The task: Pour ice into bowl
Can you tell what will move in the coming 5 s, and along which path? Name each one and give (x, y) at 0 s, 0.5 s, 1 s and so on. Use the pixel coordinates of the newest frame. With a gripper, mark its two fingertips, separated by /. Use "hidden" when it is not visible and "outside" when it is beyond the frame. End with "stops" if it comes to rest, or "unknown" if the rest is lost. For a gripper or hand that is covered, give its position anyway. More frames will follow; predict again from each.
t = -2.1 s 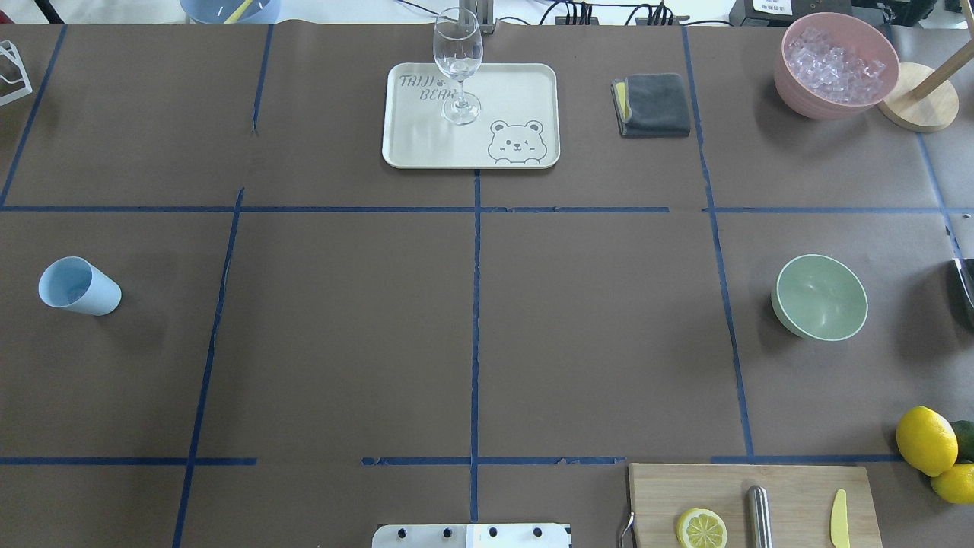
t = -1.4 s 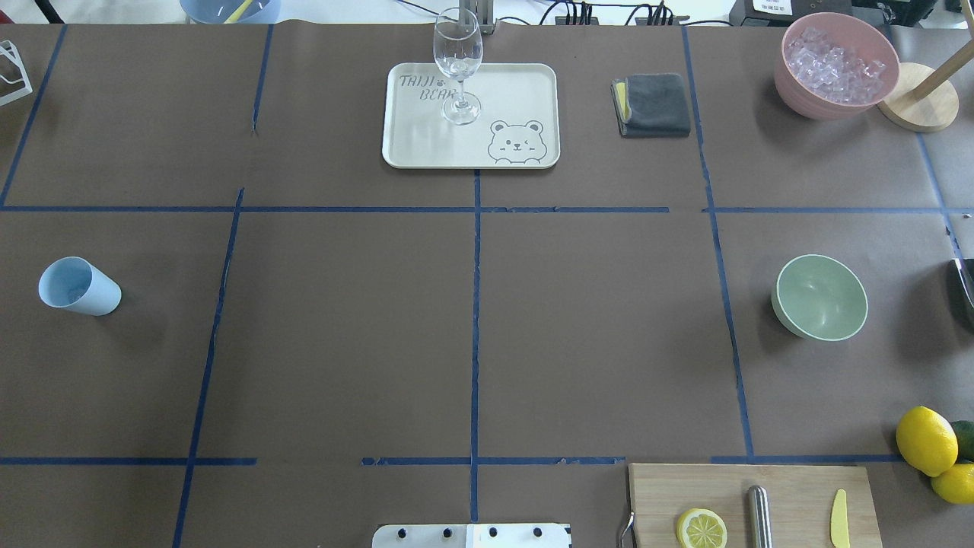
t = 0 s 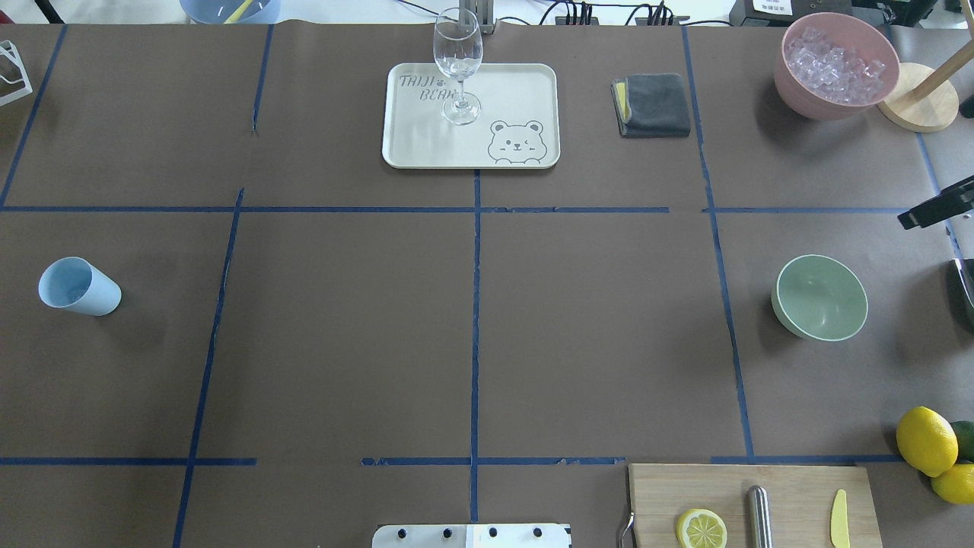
green bowl: (819, 298) (819, 298) (819, 298) (819, 298) (765, 274) (670, 259) (553, 263) (431, 272) (345, 281) (345, 289) (345, 289)
robot's right gripper: (909, 223)/(957, 198) (838, 261)/(880, 239) (837, 284)/(866, 268) (834, 290)/(838, 288) (794, 265)/(796, 264) (667, 250)/(669, 250) (521, 260)/(523, 260) (404, 275)/(407, 275) (386, 290)/(388, 290) (364, 281)/(399, 282) (401, 198)/(462, 198)

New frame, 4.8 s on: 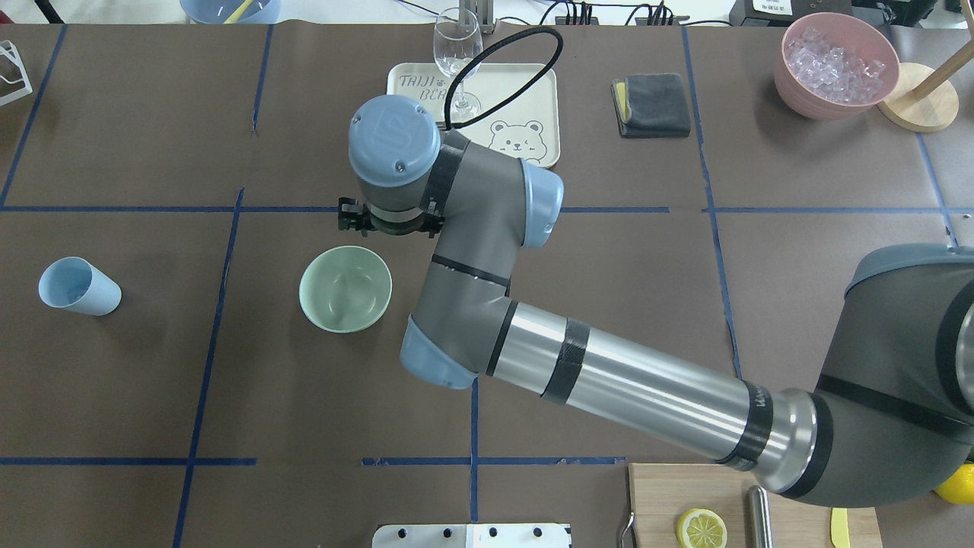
robot's left gripper: outside outside outside outside outside outside outside/(31, 231) outside/(55, 277) (8, 294)/(69, 299) (36, 297)/(96, 303) (56, 299)/(113, 304)
robot's right gripper: (369, 233)/(428, 234) (499, 150)/(559, 144) (726, 118)/(776, 97) (946, 137)/outside outside outside outside outside stops

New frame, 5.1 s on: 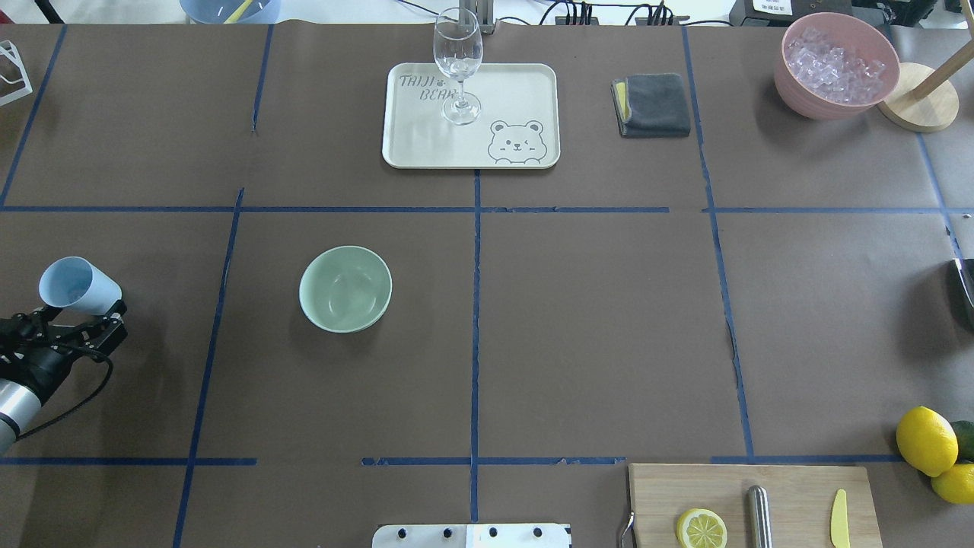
light blue cup: (79, 286) (81, 283) (83, 274) (91, 273) (99, 271) (118, 258) (143, 245) (174, 239) (175, 229) (200, 227) (251, 251)
clear ice cubes: hidden hidden hidden hidden hidden hidden hidden hidden (172, 236) (197, 231) (250, 254)
robot's left gripper: (62, 299)/(119, 304) (54, 278)/(111, 280) (63, 270)/(119, 270) (74, 269)/(127, 269) (93, 266)/(131, 267) (119, 251)/(158, 261) (154, 231)/(193, 247) (174, 225)/(214, 245) (159, 208)/(201, 235) (186, 195)/(223, 225) (242, 220)/(272, 249)

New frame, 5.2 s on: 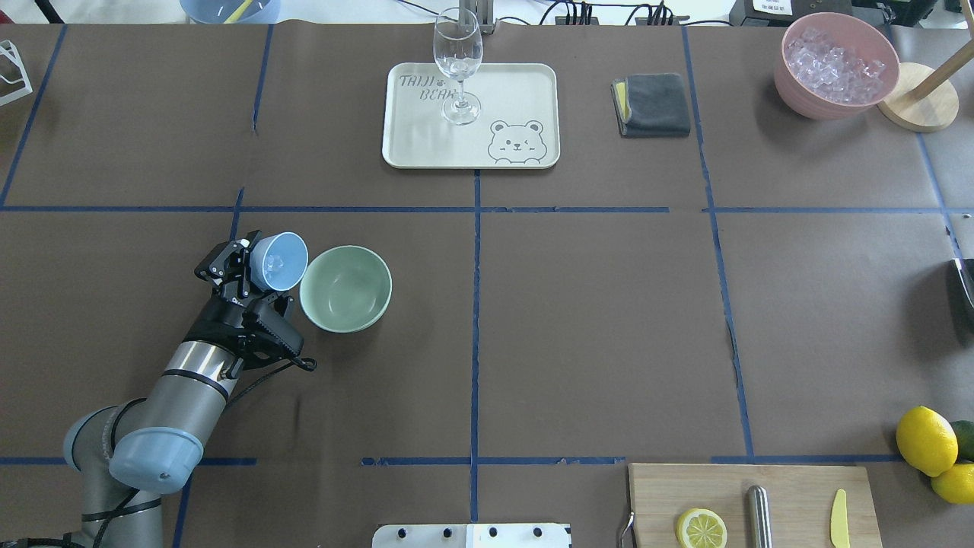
clear ice cubes: (274, 265) hidden (323, 280) (334, 286) (345, 293) (349, 297) stops
robot's left gripper: (257, 233)/(285, 262) (273, 233)/(289, 262) (287, 232)/(291, 260) (293, 233)/(290, 259) (293, 233)/(289, 258) (290, 227)/(280, 249) (289, 225)/(280, 248) (276, 213)/(282, 239) (261, 219)/(298, 248) (274, 250)/(320, 271) (270, 251)/(314, 266)

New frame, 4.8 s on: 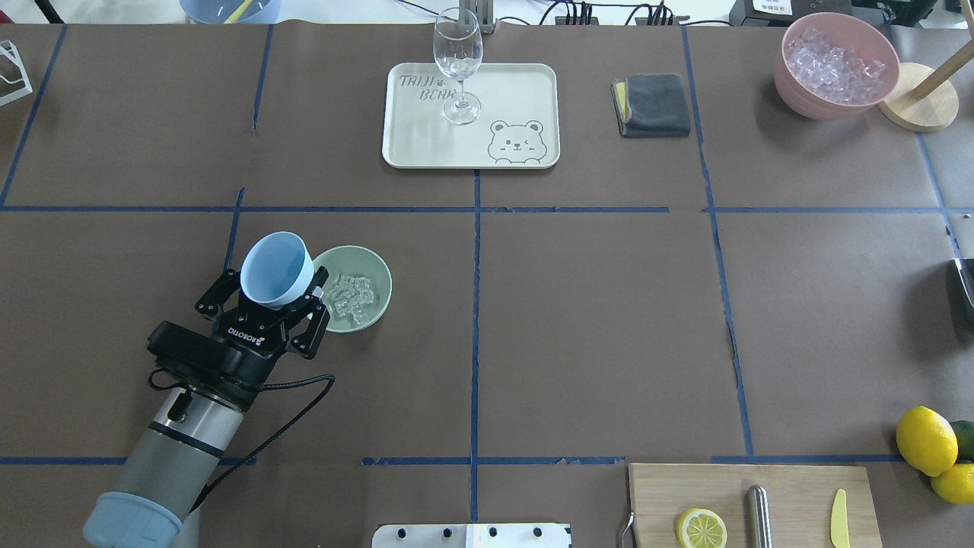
light blue cup: (280, 272) (249, 271) (151, 254) (82, 241) (58, 244) (55, 249) (78, 251) (79, 255) (78, 259) (81, 264) (74, 274)
robot's left gripper: (276, 251)/(321, 268) (237, 254)/(280, 267) (147, 243)/(189, 254) (79, 233)/(119, 238) (49, 234)/(92, 238) (55, 241)/(98, 246) (76, 243)/(117, 247) (74, 247)/(115, 251) (73, 252)/(114, 256) (63, 254)/(119, 261) (39, 257)/(97, 264)

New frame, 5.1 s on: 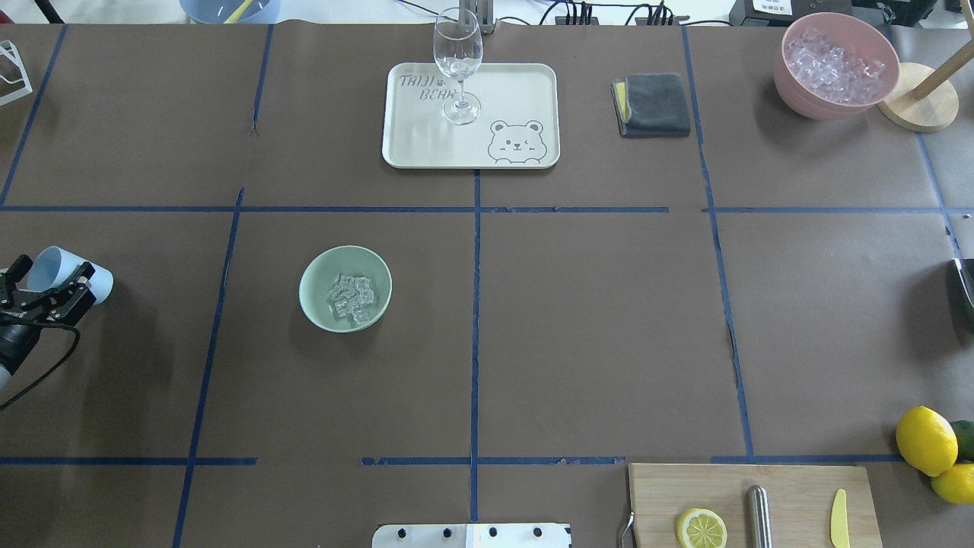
robot's left gripper: (33, 258)/(91, 265) (34, 256)/(90, 265) (52, 251)/(107, 267) outside/(58, 234) outside outside outside outside outside outside outside
robot's right gripper: outside outside outside outside outside outside outside (953, 141)/outside (713, 153)/(767, 139) (519, 201)/(584, 192) (386, 229)/(451, 227)

